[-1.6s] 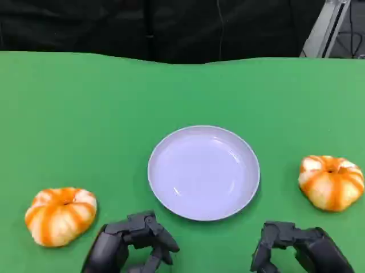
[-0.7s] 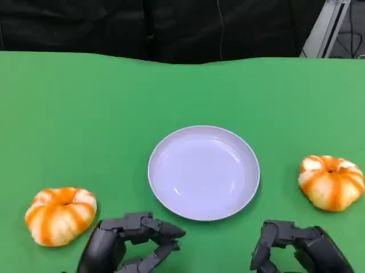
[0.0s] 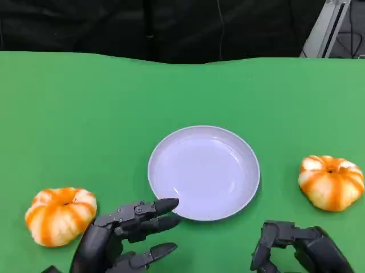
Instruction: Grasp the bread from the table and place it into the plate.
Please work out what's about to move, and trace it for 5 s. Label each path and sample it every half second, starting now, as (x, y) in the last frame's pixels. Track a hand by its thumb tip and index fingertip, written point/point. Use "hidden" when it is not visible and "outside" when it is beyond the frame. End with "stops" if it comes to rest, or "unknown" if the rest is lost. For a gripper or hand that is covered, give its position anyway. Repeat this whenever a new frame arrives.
orange striped bread: (61, 216) (61, 216) (61, 216) (61, 216) (59, 215) (58, 213) (57, 212) (59, 211) (60, 210) (63, 206) (89, 183)
left robot hand: (176, 246)/(178, 201) (150, 236)/(145, 176) (124, 227)/(112, 151) (101, 221)/(85, 135) (87, 225)/(80, 156) (73, 230)/(76, 176) (62, 234)/(72, 193) (63, 232)/(71, 195) (65, 230)/(70, 198) (70, 227)/(71, 197) (98, 214)/(93, 178)

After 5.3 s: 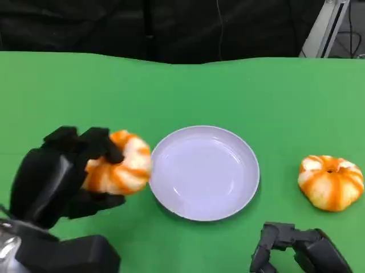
orange striped bread: (116, 163) (170, 146) (200, 157) (208, 160) (205, 164) (205, 171) (206, 177) stops
left robot hand: (124, 200)/(120, 160) (176, 184)/(173, 142) (202, 189)/(205, 151) (206, 186)/(214, 153) (202, 185)/(210, 158) (203, 188)/(213, 156) (206, 191)/(218, 152) (210, 182)/(219, 141) (196, 158)/(205, 114) (172, 160)/(184, 107) (154, 208)/(164, 143)
right robot hand: (262, 267)/(252, 271) (261, 267)/(250, 271) (259, 266)/(248, 270) (257, 266)/(246, 270) stops

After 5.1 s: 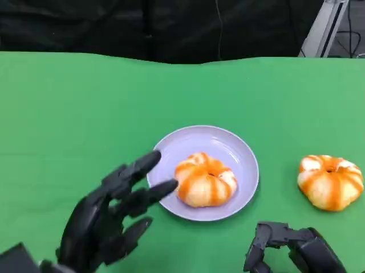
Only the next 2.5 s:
left robot hand: (151, 220)/(160, 152) (156, 262)/(153, 202) (160, 253)/(172, 224) (162, 254)/(176, 237) (162, 257)/(177, 249) (162, 260)/(177, 261)

